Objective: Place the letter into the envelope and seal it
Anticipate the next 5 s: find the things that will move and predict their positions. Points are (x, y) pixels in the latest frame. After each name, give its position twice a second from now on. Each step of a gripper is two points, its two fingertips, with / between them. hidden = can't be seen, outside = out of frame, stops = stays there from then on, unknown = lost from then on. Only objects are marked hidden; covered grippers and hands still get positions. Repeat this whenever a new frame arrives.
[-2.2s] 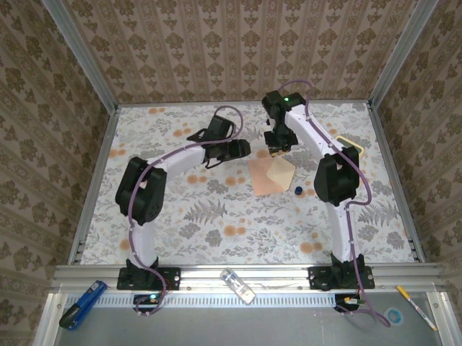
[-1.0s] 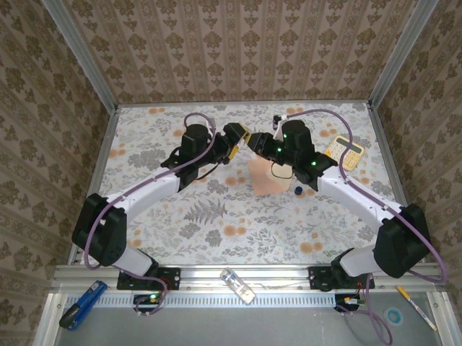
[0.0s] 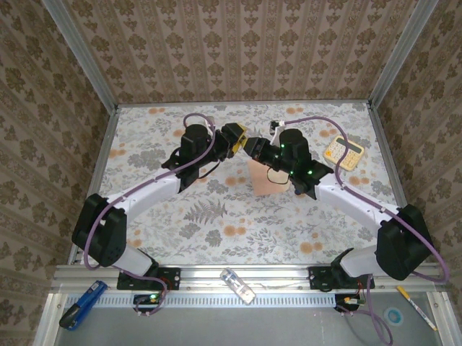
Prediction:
blue and white glue stick: (243, 141) (243, 141) (242, 141) (241, 140) (239, 140) (235, 140) (243, 160) (248, 174) (249, 177) stops
robot's left gripper: (241, 139)/(245, 130) (242, 138)/(244, 132) (243, 137)/(244, 133) (245, 137)/(246, 134) (235, 136)/(237, 133) (236, 139)/(238, 138) (245, 161)/(248, 160) (251, 172)/(253, 171) (251, 174)/(254, 173) (252, 177)/(255, 176) (255, 179)/(258, 177)
robot's right gripper: (244, 143)/(246, 145) (242, 142)/(245, 144) (242, 142)/(245, 143) (244, 141)/(249, 144) (277, 128)/(284, 133) (299, 133)/(307, 139) (297, 143)/(302, 146) (300, 153)/(301, 153) (301, 160)/(301, 160) (298, 164)/(298, 164) (293, 169)/(293, 169)

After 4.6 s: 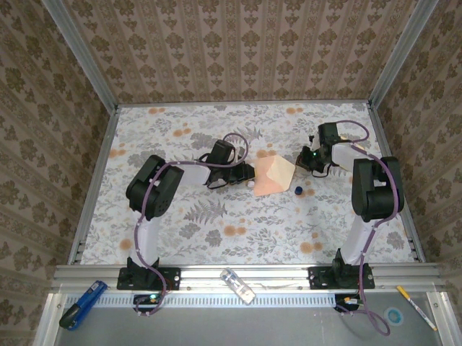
robot's right gripper: (297, 164)/(298, 164) (292, 169)/(292, 170) (289, 165)/(289, 165) (281, 168)/(281, 168) (270, 175)/(270, 175) (269, 176)/(269, 177) (270, 164)/(270, 164) (264, 171)/(264, 171) (264, 174)/(264, 174) (265, 164)/(265, 164) (267, 173)/(267, 173)

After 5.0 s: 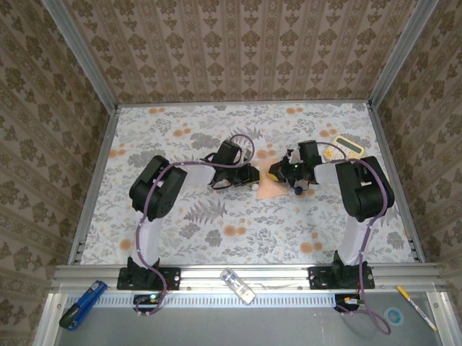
blue and white glue stick: (254, 180) (253, 175) (253, 169) (251, 162) (244, 148) (235, 132) (231, 124) stops
robot's left gripper: (257, 180)/(260, 179) (257, 180)/(260, 179) (257, 175)/(259, 174) (254, 166)/(256, 165) (246, 151)/(248, 150) (236, 130)/(237, 129) (235, 125)/(236, 125) stops
robot's right gripper: (267, 173)/(267, 173) (268, 177)/(268, 178) (268, 172)/(268, 172) (268, 157)/(269, 158) (264, 140)/(275, 151) (256, 135)/(260, 141) (236, 141)/(237, 143) (233, 138)/(234, 139) stops

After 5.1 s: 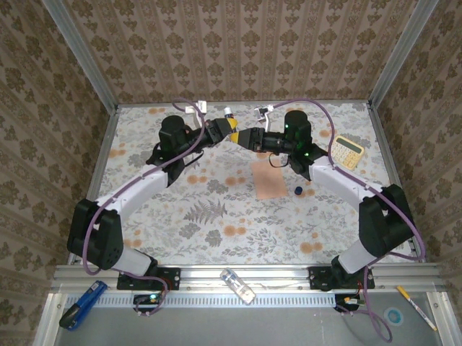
blue and white glue stick: (231, 123) (230, 124) (232, 125) (237, 124) (240, 121) (239, 120) (239, 120) (238, 121) (239, 123) (243, 124) (246, 124)
robot's left gripper: (234, 125)/(236, 123) (232, 126)/(234, 124) (238, 127)/(240, 126) (241, 124)/(242, 123) (243, 122)/(244, 121) (243, 121)/(244, 120) (241, 121)/(242, 119) (242, 121)/(243, 119) (242, 124)/(243, 123) (243, 126)/(245, 125) (249, 127)/(251, 126)
robot's right gripper: (231, 138)/(232, 138) (229, 138)/(232, 138) (239, 135)/(245, 139) (250, 133)/(250, 138) (243, 136)/(242, 139) (242, 134)/(241, 136) (239, 134)/(239, 135) (238, 134)/(240, 135) (238, 138)/(241, 138) (237, 140)/(245, 139) (266, 131)/(270, 136)

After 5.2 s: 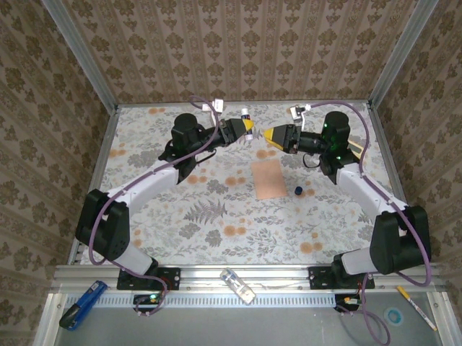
robot's right gripper: (264, 134)/(266, 138) (252, 134)/(252, 136) (246, 133)/(245, 135) (246, 133)/(245, 134) (243, 133)/(244, 134) (240, 135)/(244, 134) (238, 135)/(244, 134) (254, 137)/(259, 139) (255, 132)/(255, 133) (248, 132)/(248, 134) (247, 132)/(247, 133)

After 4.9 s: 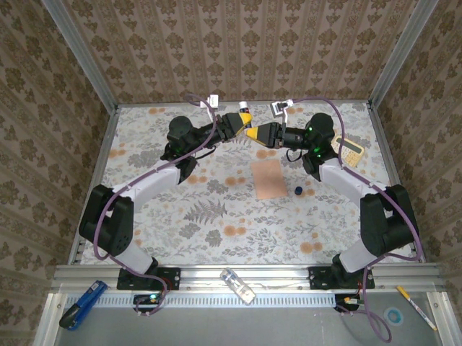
blue and white glue stick: (245, 118) (243, 118) (241, 118) (242, 119) (246, 122) (245, 134) (243, 151) (242, 168) (241, 179) stops
robot's left gripper: (250, 119)/(250, 118) (248, 120)/(249, 119) (245, 120)/(246, 118) (245, 120)/(246, 118) (250, 124)/(251, 122) (247, 133)/(248, 133) (244, 161)/(246, 163) (242, 172)/(244, 175) (243, 175)/(245, 179) stops
robot's right gripper: (247, 132)/(247, 133) (243, 133)/(245, 133) (239, 133)/(243, 132) (238, 135)/(243, 133) (238, 140)/(248, 137) (259, 143)/(272, 139) (283, 153)/(301, 160) (291, 171)/(308, 177) (293, 180)/(308, 184) (296, 189)/(308, 192) (296, 190)/(306, 192)

